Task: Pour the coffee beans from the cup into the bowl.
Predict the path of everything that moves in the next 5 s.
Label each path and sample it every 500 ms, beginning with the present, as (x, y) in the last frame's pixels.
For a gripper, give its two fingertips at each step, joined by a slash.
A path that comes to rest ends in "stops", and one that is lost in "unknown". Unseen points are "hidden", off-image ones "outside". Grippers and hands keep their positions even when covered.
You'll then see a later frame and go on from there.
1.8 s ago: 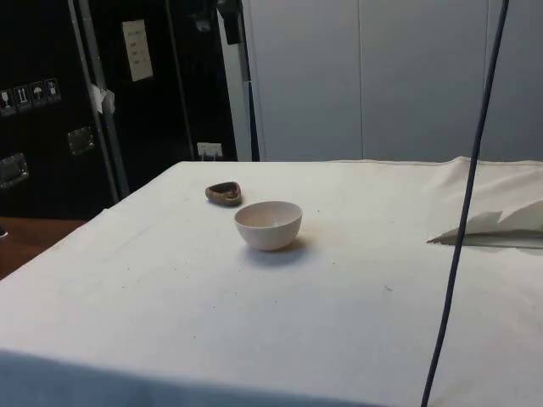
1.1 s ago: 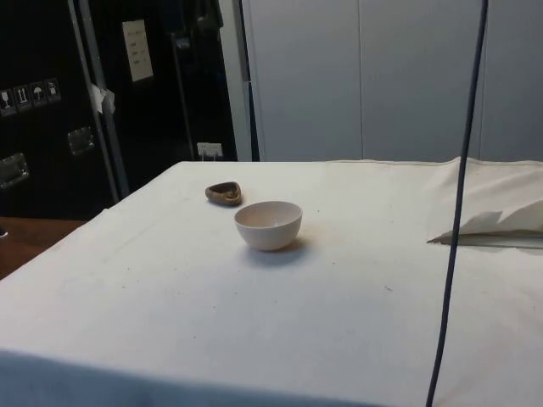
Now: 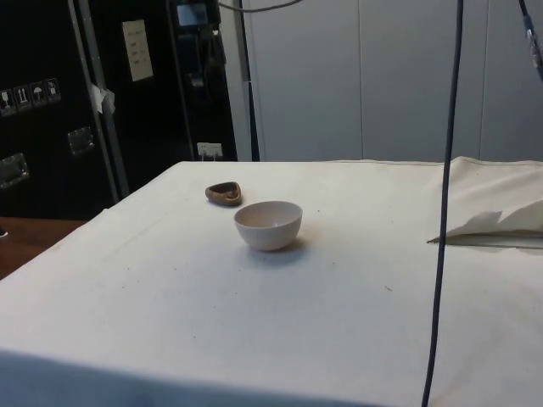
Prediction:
black robot gripper: (210, 82)/(198, 84) (214, 101)/(208, 100) (215, 120)/(210, 117) (220, 142)/(217, 136) (227, 151)/(224, 143) (231, 160)/(227, 150) (222, 167)/(219, 155) (223, 171)/(219, 159) (222, 174)/(216, 160) (219, 175)/(212, 162) (221, 177)/(212, 165)

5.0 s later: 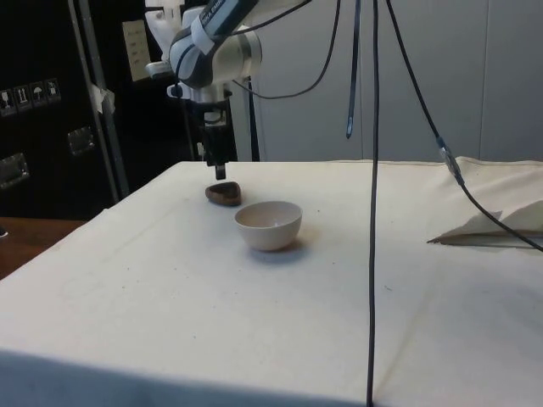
black robot gripper: (221, 177)/(212, 165) (224, 183)/(215, 170) (225, 185)/(216, 171) (224, 185)/(215, 173) (224, 185)/(215, 174) (223, 186)/(215, 176) (224, 188)/(215, 178) (223, 188)/(216, 180) (222, 188)/(218, 182) (220, 187)/(219, 184) (220, 179)/(218, 175)

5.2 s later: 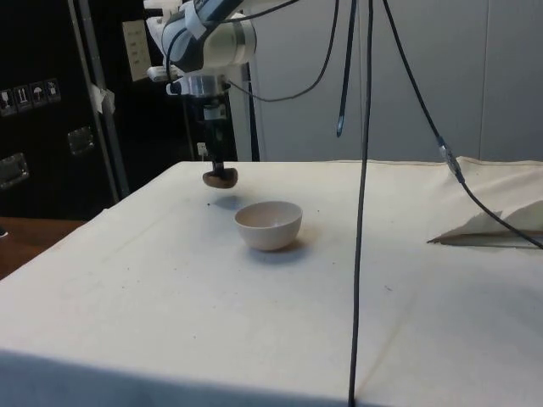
small brown cup: (221, 178) (224, 166) (230, 159) (240, 151) (249, 141) (256, 137) (260, 139) (261, 140) (264, 137) (269, 130) (272, 131)
black robot gripper: (220, 173)/(218, 170) (226, 161)/(224, 158) (230, 154)/(228, 151) (240, 147)/(238, 143) (252, 138)/(250, 135) (258, 134)/(256, 131) (262, 137)/(260, 133) (263, 138)/(261, 134) (265, 134)/(264, 131) (271, 128)/(270, 125) (274, 129)/(273, 126)

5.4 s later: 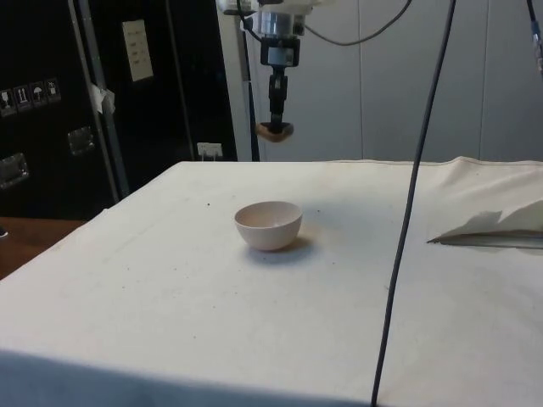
small brown cup: (275, 131) (276, 135) (276, 140) (274, 141) (272, 142) (270, 144) (268, 147) (269, 149) (270, 155) stops
black robot gripper: (277, 130)/(276, 126) (277, 133)/(277, 130) (277, 137)/(277, 134) (276, 138)/(275, 135) (274, 139)/(273, 136) (272, 141)/(271, 137) (270, 143)/(269, 139) (271, 144)/(270, 140) (272, 149)/(271, 145) stops

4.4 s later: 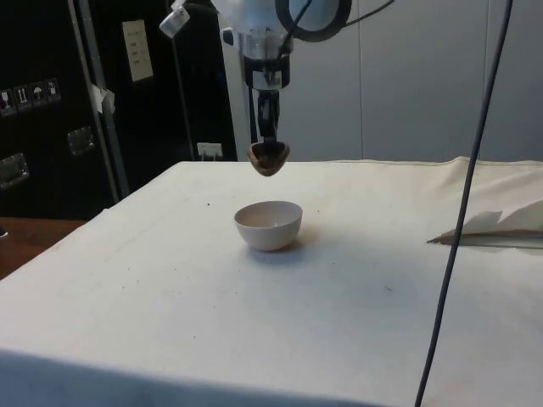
small brown cup: (268, 158) (269, 158) (273, 154) (274, 156) (274, 157) (275, 157) (274, 156) (275, 153) (275, 150) (273, 149) (270, 147)
black robot gripper: (271, 151)/(270, 147) (271, 149)/(270, 145) (274, 145)/(273, 141) (275, 146)/(274, 142) (276, 147)/(275, 143) (276, 146)/(275, 142) (276, 145)/(275, 140) (276, 141)/(275, 136) (275, 137)/(274, 131) (273, 134)/(273, 129) (271, 131)/(270, 126)

